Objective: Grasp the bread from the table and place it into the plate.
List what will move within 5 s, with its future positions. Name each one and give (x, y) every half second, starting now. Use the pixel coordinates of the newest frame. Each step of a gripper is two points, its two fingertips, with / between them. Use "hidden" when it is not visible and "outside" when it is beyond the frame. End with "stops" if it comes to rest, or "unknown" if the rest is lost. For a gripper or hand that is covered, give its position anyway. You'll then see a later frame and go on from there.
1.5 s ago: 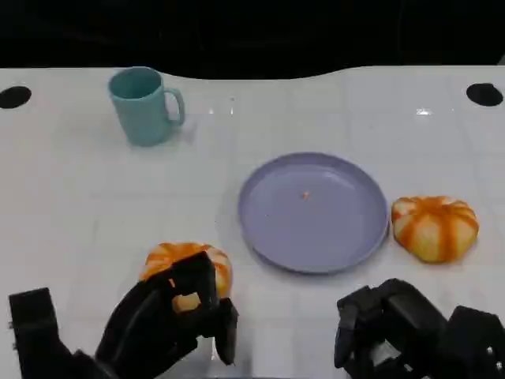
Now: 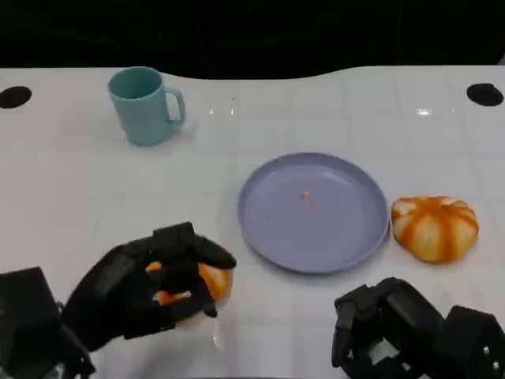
orange-striped bread bun: (185, 283) (185, 283) (185, 283) (185, 282) (185, 278) (184, 270) (178, 259) (174, 240) (182, 211) (214, 186) (256, 183)
left gripper: (234, 263)/(215, 315) (204, 312)/(197, 253) (187, 326)/(195, 251) (184, 320)/(199, 255) (196, 311)/(212, 251) (212, 297)/(227, 247) (211, 278)/(219, 247) (208, 252)/(210, 239) (214, 233)/(212, 220) (244, 215)/(240, 205) (284, 208)/(280, 202)

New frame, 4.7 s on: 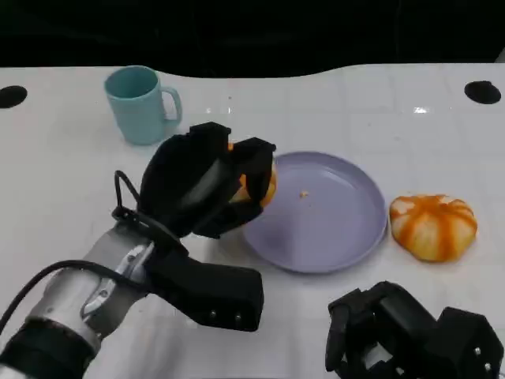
orange-striped bread bun: (233, 178) (267, 187) (279, 202) (287, 215) stops
left gripper: (262, 208)/(257, 200) (295, 209)/(291, 203) (306, 221)/(308, 193) (312, 236)/(319, 178) (304, 242)/(307, 178) (286, 253)/(279, 193) (266, 271)/(257, 235) (248, 290)/(241, 280) (235, 307)/(227, 311) (236, 315)/(222, 319) (236, 317)/(221, 320)

